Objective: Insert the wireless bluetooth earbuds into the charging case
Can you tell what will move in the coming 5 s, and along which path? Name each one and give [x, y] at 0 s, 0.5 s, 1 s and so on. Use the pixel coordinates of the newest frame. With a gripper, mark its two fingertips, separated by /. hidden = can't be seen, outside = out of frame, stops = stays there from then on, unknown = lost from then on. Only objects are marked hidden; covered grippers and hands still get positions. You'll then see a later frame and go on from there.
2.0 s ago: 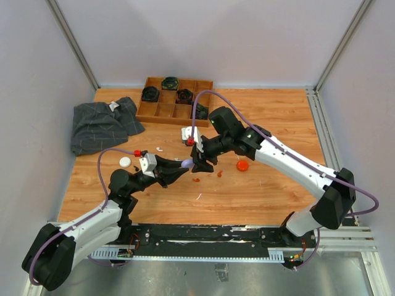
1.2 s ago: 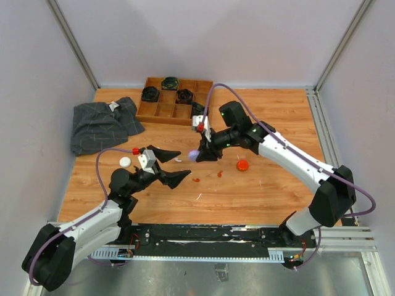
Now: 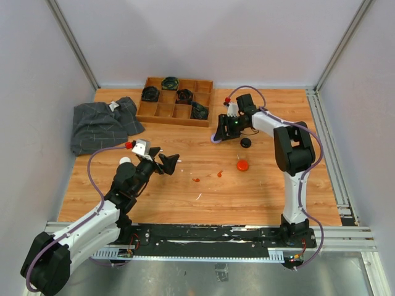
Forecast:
orange charging case: [243, 165] [243, 165] [243, 165] [244, 166] [240, 163] [221, 156] [207, 152] [203, 152] [200, 156] [195, 161] [193, 164]
robot's left gripper: [160, 148]/[178, 154] [161, 147]/[179, 153] [162, 148]/[180, 154] [165, 149]/[182, 155] [180, 154]/[195, 161] [193, 158]/[205, 163] [199, 155]/[208, 158] [203, 152]/[206, 152] [201, 154]/[203, 155] [195, 160]/[197, 163] [192, 162]/[193, 166]
robot's right gripper: [214, 140]/[222, 140] [229, 143]/[243, 139] [235, 160]/[249, 155] [237, 165]/[246, 162] [233, 162]/[242, 159] [215, 152]/[223, 148] [202, 147]/[210, 144] [197, 148]/[205, 145] [194, 145]/[207, 138] [201, 155]/[209, 137] [199, 167]/[203, 146]

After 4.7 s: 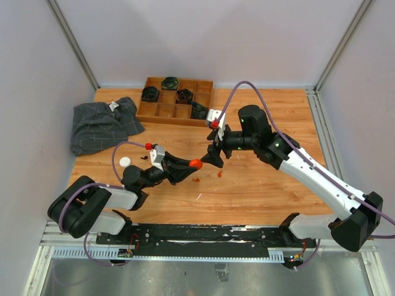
orange charging case: [196, 164] [192, 164] [188, 165] [189, 165] [188, 164] [181, 160] [172, 154] [164, 148] stops
robot's left gripper: [196, 164]/[197, 167] [188, 160]/[190, 165] [188, 163]/[190, 167] [189, 165]/[191, 170] [189, 165]/[191, 170] [181, 161]/[184, 164] [167, 150]/[171, 153] stops
robot's right gripper: [201, 160]/[206, 139] [196, 170]/[198, 148] [191, 169]/[193, 146] [193, 164]/[197, 141] [195, 162]/[201, 139] [202, 167]/[211, 149] [194, 176]/[202, 162] [188, 183]/[194, 172] [188, 191]/[193, 180] [195, 196]/[199, 185] [198, 181]/[204, 174]

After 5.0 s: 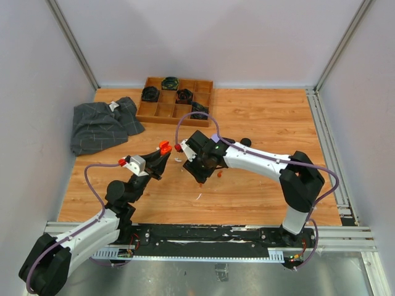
orange charging case: [165, 148] [166, 149] [167, 149] [169, 150] [174, 153] [177, 156] hidden hidden [176, 153] stops
robot's left gripper: [165, 149]/[169, 151] [166, 149]/[170, 152] [167, 150]/[170, 152] [169, 152]/[173, 154] [176, 154]/[179, 158] stops
robot's right gripper: [198, 182]/[204, 174] [196, 183]/[201, 179] [198, 184]/[202, 181] [201, 180]/[204, 178] [207, 151]/[209, 148] [193, 142]/[195, 138] [178, 151]/[180, 147] [175, 155]/[177, 151] stops

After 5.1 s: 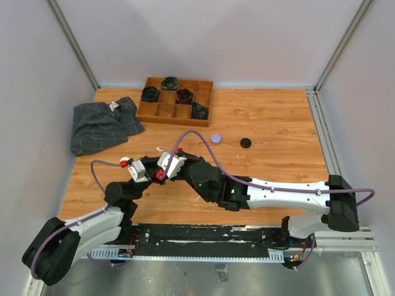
orange charging case: [177, 153] [177, 153] [177, 152] [177, 152] [179, 153] [184, 161] [186, 164] stops
robot's left gripper: [177, 154]/[180, 158] [177, 153]/[179, 157] [177, 153]/[180, 157] [178, 153]/[181, 157] [179, 154]/[181, 157] [184, 162]/[186, 166] [187, 165]/[189, 169] [188, 167]/[189, 171] stops
robot's right gripper: [175, 153]/[177, 150] [176, 153]/[178, 150] [175, 155]/[177, 152] [174, 157]/[178, 152] [174, 161]/[179, 152] [192, 159]/[195, 150] [193, 173]/[193, 167] [190, 176]/[190, 171] [191, 172]/[192, 167] [191, 172]/[191, 168] [192, 169]/[192, 167]

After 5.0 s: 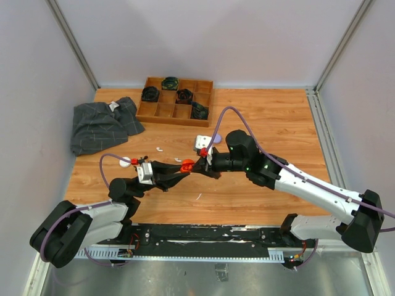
orange charging case: [187, 166] [187, 165] [187, 167] [187, 168] [186, 164] [181, 156] [177, 152] [177, 153] stops
orange earbud: [188, 168] [188, 167] [188, 167] hidden [186, 163] [182, 158] [177, 154] [178, 155] stops
orange earbud: [220, 174] [220, 174] [220, 174] [220, 174] [220, 174] [220, 174] [220, 174] [220, 174] [221, 179] [222, 181] [222, 182]
robot's left gripper: [188, 168]/[190, 173] [188, 167]/[190, 172] [189, 169]/[190, 174] [190, 170]/[191, 174] [189, 166]/[190, 170] [182, 158]/[184, 162] [177, 153]/[180, 157] stops
robot's right gripper: [192, 169]/[192, 167] [191, 168]/[191, 167] [187, 172]/[188, 168] [184, 173]/[184, 167] [184, 164]/[185, 157] [208, 157]/[212, 151] [213, 167]/[216, 164] [217, 170]/[219, 168] [223, 178]/[226, 176] [223, 180]/[227, 177] [220, 182]/[224, 178]

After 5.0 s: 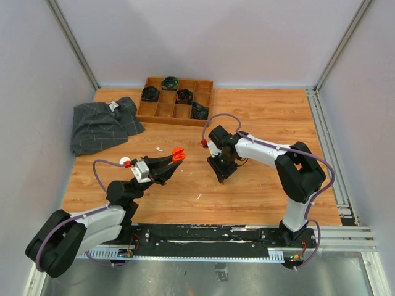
orange earbud: [222, 182] [223, 181] [223, 177] hidden [204, 143] [188, 153] [182, 157] [180, 158] stops
robot's right gripper: [220, 182]/[225, 178] [219, 181]/[222, 179] [220, 175]/[222, 174] [216, 155]/[218, 153] [203, 145]/[205, 141] [186, 155]/[188, 151] [181, 161]/[182, 156] [178, 161]/[179, 157] [178, 162]/[179, 158] [179, 165]/[180, 158] [180, 170]/[184, 154]

